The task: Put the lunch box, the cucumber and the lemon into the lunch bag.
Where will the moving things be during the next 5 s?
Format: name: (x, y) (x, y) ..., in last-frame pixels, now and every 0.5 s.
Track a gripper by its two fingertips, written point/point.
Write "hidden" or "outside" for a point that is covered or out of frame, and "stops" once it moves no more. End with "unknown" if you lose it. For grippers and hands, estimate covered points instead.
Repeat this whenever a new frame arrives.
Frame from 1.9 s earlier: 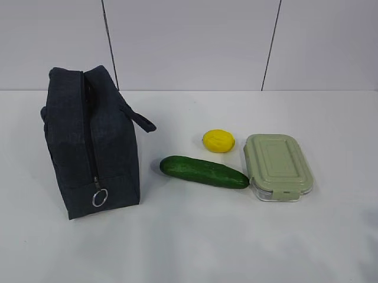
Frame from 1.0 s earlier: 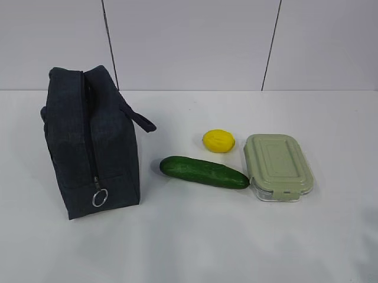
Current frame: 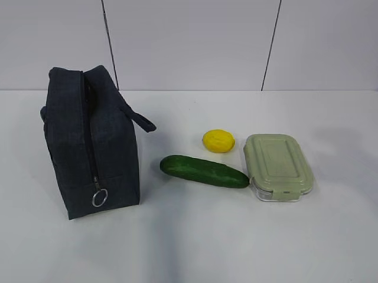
robot's right gripper: outside outside (365, 98)/outside (354, 95)/outside (331, 116)/(364, 121) (300, 97)/(329, 100) (284, 107)/(308, 112) (320, 106)/(343, 114) (315, 115)/(333, 124) (310, 128)/(328, 135) (308, 128)/(325, 136)

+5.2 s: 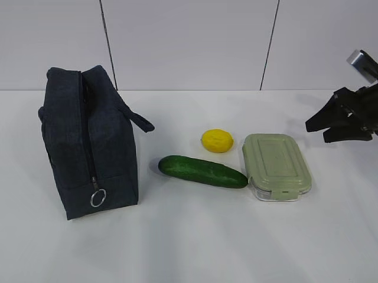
green-lidded lunch box: (278, 167) (278, 167) (278, 167) (278, 167) (277, 167) (277, 163) (277, 155) (278, 148) (282, 127) (286, 102) (277, 97)
robot's right gripper: (311, 128)/(327, 137) (300, 143)/(314, 154) (296, 144)/(310, 155) (290, 151)/(302, 163) (286, 155)/(296, 167) (286, 153)/(294, 163) (286, 151)/(293, 161) (289, 138)/(297, 148) (298, 104)/(307, 116) (307, 76)/(316, 91) (285, 82)/(296, 95)

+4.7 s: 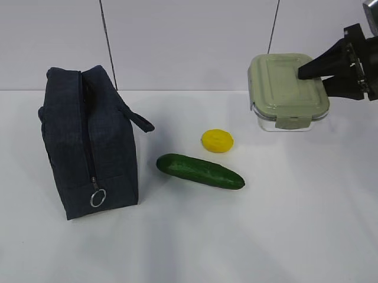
dark blue lunch bag: (93, 143) (93, 143) (93, 143) (93, 143) (93, 143) (93, 143) (92, 143) (92, 143) (87, 148) (81, 150) (81, 144)
green-lidded lunch box: (288, 91) (269, 101) (270, 101) (270, 101) (270, 100) (270, 100) (270, 100) (270, 100) (271, 98) (266, 95) (238, 85)
robot's left gripper: outside outside outside outside (21, 72)/(43, 52) (46, 95)/(65, 77) (44, 87)/(59, 73) (54, 94)/(65, 83) (63, 92)/(63, 91) (65, 89)/(65, 89) (63, 78)/(63, 78)
robot's right gripper: (302, 74)/(311, 89) (283, 82)/(293, 96) (283, 83)/(293, 96) (283, 83)/(293, 96) (283, 82)/(293, 95) (283, 82)/(293, 95) (283, 82)/(293, 95) (283, 82)/(293, 95) (283, 82)/(293, 95) (285, 72)/(295, 88) (246, 72)/(258, 88)

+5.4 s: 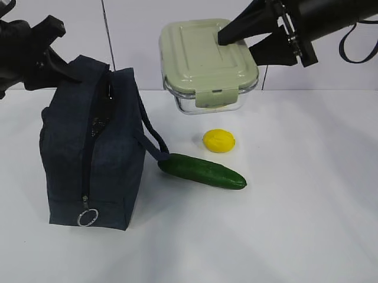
dark blue lunch bag: (93, 146) (94, 144) (92, 144) (86, 146) (85, 146) (98, 141) (99, 136) (89, 132) (107, 138) (117, 143) (110, 147)
green-lidded lunch box: (209, 65) (163, 76) (133, 74) (131, 93) (137, 109) (128, 121) (118, 125) (109, 120) (117, 137) (120, 152) hidden
robot's left gripper: (80, 80)/(80, 79) (82, 78)/(83, 77) (82, 76)/(82, 76) (82, 76)/(82, 76) (92, 79)/(92, 78) (111, 71)/(111, 71) (110, 68)/(111, 67) (110, 67)/(111, 67) (111, 66)/(111, 66) (108, 69)/(108, 69) (87, 74)/(87, 73)
robot's right gripper: (221, 40)/(235, 60) (171, 50)/(191, 67) (147, 48)/(169, 64) (143, 67)/(164, 80) (151, 85)/(172, 95) (133, 104)/(154, 112) (112, 98)/(133, 107) (108, 94)/(129, 104) (106, 93)/(129, 104) (100, 94)/(124, 107) (117, 83)/(138, 99)

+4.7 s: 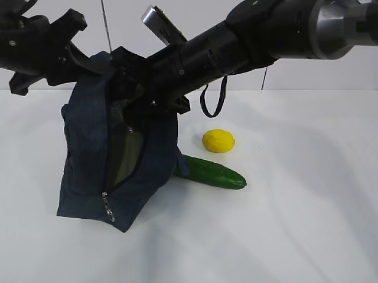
dark blue lunch bag: (116, 144) (106, 149) (97, 153) (88, 156) (86, 158) (85, 159) (86, 159) (88, 157) stops
robot's left gripper: (100, 72)/(100, 71) (83, 78)/(83, 78) (84, 90)/(85, 90) (83, 92)/(83, 92) (81, 94)/(81, 94) (79, 94)/(79, 94) (79, 93)/(79, 93) (80, 91)/(80, 91) stops
robot's right gripper: (103, 98)/(126, 111) (131, 68)/(151, 82) (189, 87)/(209, 84) (203, 106)/(224, 102) (217, 135)/(237, 130) (220, 140)/(241, 135) (225, 151)/(233, 136) (217, 169)/(224, 154) (213, 175)/(219, 160) (210, 182)/(216, 167) (209, 184)/(215, 170)

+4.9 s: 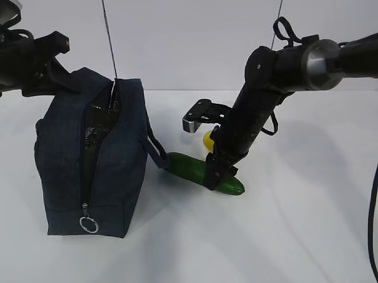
dark blue lunch bag: (90, 157) (91, 156) (91, 156) (91, 156) (94, 153) (97, 150) (98, 148) stops
green cucumber: (201, 173) (200, 176) (210, 147) (227, 89) (193, 81) (159, 73) (135, 77) (124, 95) (117, 106) (115, 111) (113, 114)
robot's left gripper: (80, 89)/(81, 89) (81, 89)/(81, 88) (80, 88)/(81, 88) (81, 88)/(81, 88) (81, 84)/(81, 84) (81, 79)/(81, 79) (81, 78)/(81, 78) stops
robot's right gripper: (209, 184)/(215, 169) (209, 184)/(214, 172) (219, 154)/(225, 143) (230, 99)/(245, 91) (200, 59)/(221, 65) (141, 70)/(167, 80) (121, 71)/(151, 82) (114, 94)/(143, 103) (94, 114)/(122, 123) (98, 114)/(125, 122) (98, 114)/(124, 121)

